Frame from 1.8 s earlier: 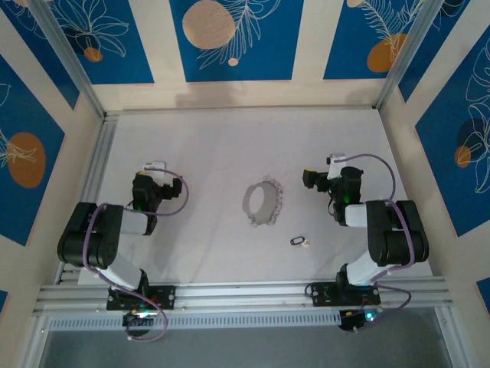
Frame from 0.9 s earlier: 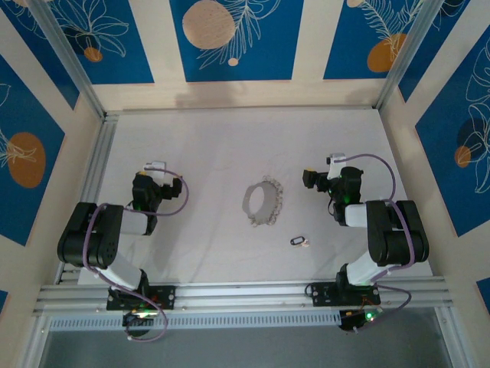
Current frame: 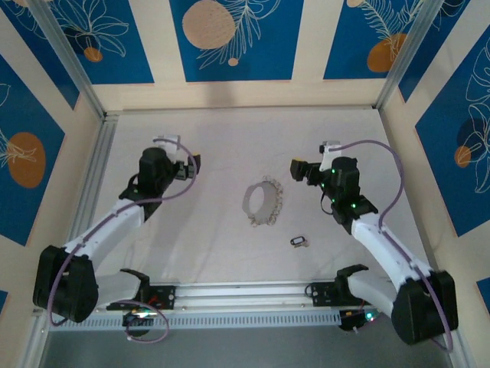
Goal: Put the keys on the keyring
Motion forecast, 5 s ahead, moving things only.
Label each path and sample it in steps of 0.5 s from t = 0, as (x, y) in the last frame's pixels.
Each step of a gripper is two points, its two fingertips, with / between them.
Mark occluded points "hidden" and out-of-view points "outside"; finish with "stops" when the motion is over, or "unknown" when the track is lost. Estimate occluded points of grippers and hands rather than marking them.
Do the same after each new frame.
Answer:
robot's left gripper: (167, 152)/(195, 155) (222, 200)/(241, 208) (239, 211)/(248, 216) (249, 210)/(254, 214) (251, 212)/(256, 216) (251, 216)/(254, 219) (249, 218)/(256, 223) (248, 214)/(252, 216) (249, 214)/(252, 216) (249, 220)/(251, 220) (249, 215)/(249, 215)
robot's right gripper: (297, 159)/(324, 158) (285, 198)/(308, 199) (278, 204)/(297, 205) (282, 201)/(300, 205) (285, 199)/(301, 203) (287, 199)/(303, 202) (287, 198)/(302, 202) (284, 199)/(300, 202) (283, 201)/(299, 203) (286, 199)/(303, 200) (289, 197)/(305, 198)

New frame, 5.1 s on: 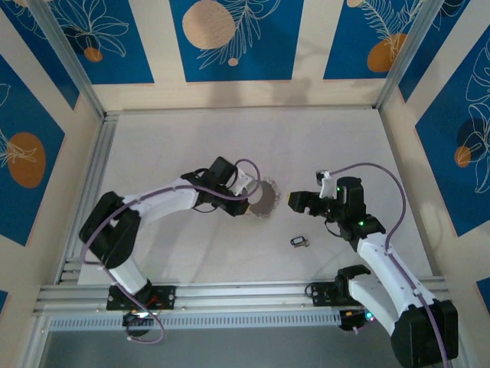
metal keyring plate with rings: (260, 197) (234, 212) (236, 209) (239, 206) (241, 202) (240, 196) (245, 204) (244, 203) stops
robot's left gripper: (247, 209)/(247, 210) (243, 193)/(243, 193) (240, 189)/(240, 189) (244, 186)/(244, 186) (245, 187)/(245, 187) (245, 188)/(245, 188) (245, 190)/(245, 190) (244, 192)/(244, 192) (244, 191)/(244, 191) (237, 182)/(241, 196) (233, 178)/(237, 190)
robot's right gripper: (288, 196)/(303, 196) (268, 197)/(274, 190) (255, 175)/(257, 171) (247, 191)/(248, 185) (253, 187)/(254, 181) (247, 197)/(247, 189) (251, 195)/(252, 184) (247, 191)/(248, 185) (245, 189)/(245, 189) (248, 184)/(248, 184) (245, 188)/(245, 188)

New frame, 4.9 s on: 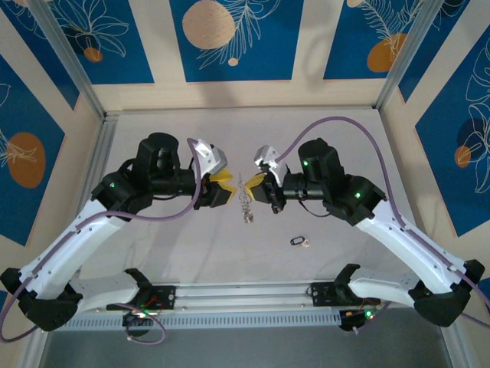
metal keyring plate with rings: (245, 199) (241, 205) (239, 210) (241, 211) (241, 212) (235, 214) (229, 216) (225, 219) (226, 216) (228, 212) (232, 213)
robot's left gripper: (232, 179)/(236, 191) (236, 180)/(239, 190) (237, 189)/(239, 195) (237, 196)/(238, 199) (237, 201)/(237, 201) (231, 204)/(231, 204) (229, 203)/(229, 203) (226, 202)/(226, 202) (226, 198)/(226, 198) stops
robot's right gripper: (246, 187)/(246, 187) (242, 193)/(243, 193) (242, 197)/(242, 197) (240, 200)/(240, 200) (240, 201)/(240, 201) (243, 197)/(245, 190) (282, 200)/(301, 199) (298, 245)/(314, 251) (300, 238)/(312, 238) (300, 236)/(308, 236) (299, 239)/(306, 239)

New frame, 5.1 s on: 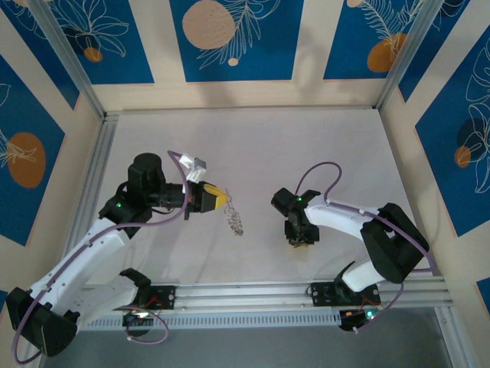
metal keyring plate with rings: (233, 213) (233, 215) (228, 213) (226, 211) (227, 212) (227, 212) (225, 210) (225, 208) stops
key with black tag: (299, 242) (292, 245) (287, 242) (278, 240) (276, 240) (277, 240) (278, 241) (265, 234) (248, 223) (236, 207) (231, 198)
robot's left gripper: (226, 197)/(226, 197) (225, 197)/(225, 197) (226, 197)/(226, 197) (226, 196)/(226, 196) (225, 196)/(225, 196) (224, 196)/(224, 196) (224, 196)/(224, 196) (224, 196)/(224, 196) (219, 189)/(219, 189) stops
robot's right gripper: (297, 241)/(305, 241) (294, 241)/(298, 241) (288, 238)/(288, 238) (275, 232)/(277, 232) (270, 236)/(279, 235) (269, 237)/(277, 235) (275, 237)/(278, 237) (270, 231)/(270, 231) (250, 217)/(250, 217) (243, 193)/(243, 193) (235, 194)/(235, 194)

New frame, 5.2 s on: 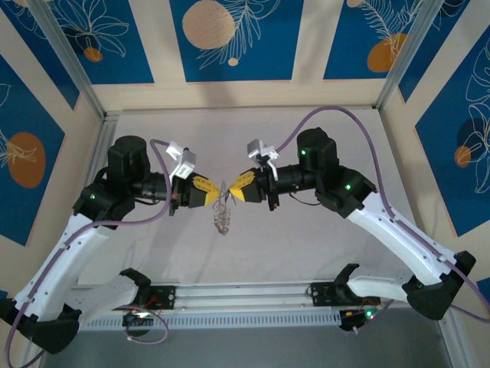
robot's right gripper: (231, 190)/(231, 189) (229, 192)/(229, 192) (227, 195)/(227, 195) (227, 192)/(227, 192) (225, 188)/(225, 188) (226, 196)/(226, 196) (223, 193)/(223, 192) stops

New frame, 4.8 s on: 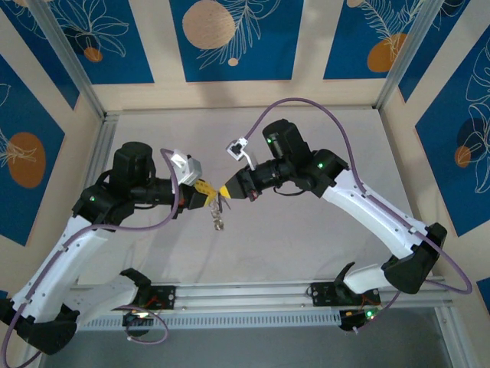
metal keyring plate with rings: (216, 206) (217, 208) (219, 209) (222, 207) (223, 201) (223, 198) (230, 196) (232, 198) (233, 202) stops
key with black tag: (223, 201) (222, 201) (220, 201) (222, 199) (226, 196) (225, 193) (230, 194) (231, 198) (232, 202) stops
robot's left gripper: (215, 194)/(215, 194) (214, 195)/(214, 195) (216, 193)/(216, 193) (217, 191)/(217, 191) (219, 182)/(219, 182) (223, 177)/(223, 177) (216, 173)/(217, 184) (220, 189)/(220, 199) (221, 198)/(221, 198) (227, 197)/(227, 197) (230, 193)/(230, 193)
robot's right gripper: (221, 191)/(221, 191) (220, 194)/(220, 194) (225, 195)/(229, 189) (234, 195)/(237, 184) (225, 187)/(225, 179) (222, 184)/(222, 184) (230, 181)/(230, 181) (223, 198)/(223, 198) (223, 201)/(223, 201) (231, 207)/(230, 198) (233, 196)/(232, 195)

